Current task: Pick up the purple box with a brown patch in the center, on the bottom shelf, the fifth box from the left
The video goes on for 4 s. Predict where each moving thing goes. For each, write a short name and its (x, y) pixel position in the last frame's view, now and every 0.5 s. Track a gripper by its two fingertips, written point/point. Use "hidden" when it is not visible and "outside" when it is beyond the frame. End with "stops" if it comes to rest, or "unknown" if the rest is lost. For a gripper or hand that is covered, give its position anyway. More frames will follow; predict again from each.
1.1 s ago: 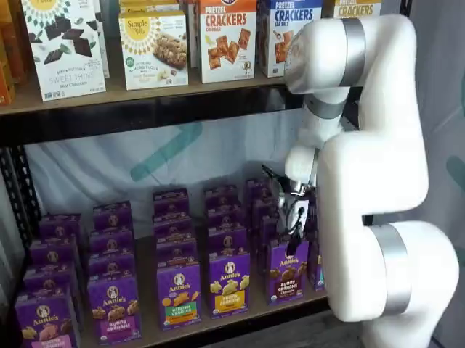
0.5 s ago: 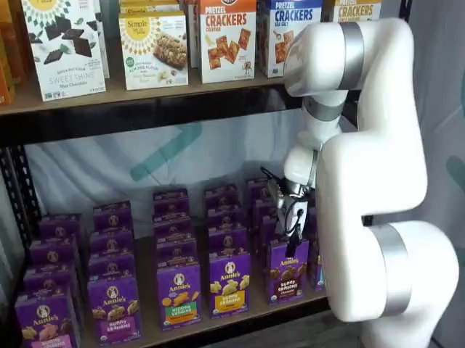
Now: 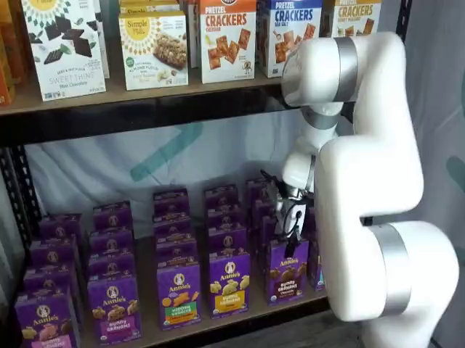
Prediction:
purple chocolate Bunny Grahams box: (287, 271) (287, 271) (287, 271) (287, 271) (288, 272) (288, 274) (288, 275) (287, 281) (287, 284)
robot gripper: (288, 258)/(280, 244) (290, 264)/(282, 249) (289, 269)/(282, 252) (288, 270)/(282, 254) (288, 269)/(283, 258) (287, 268)/(283, 258) (287, 269)/(283, 259) (286, 274)/(283, 263) (286, 277)/(283, 266)

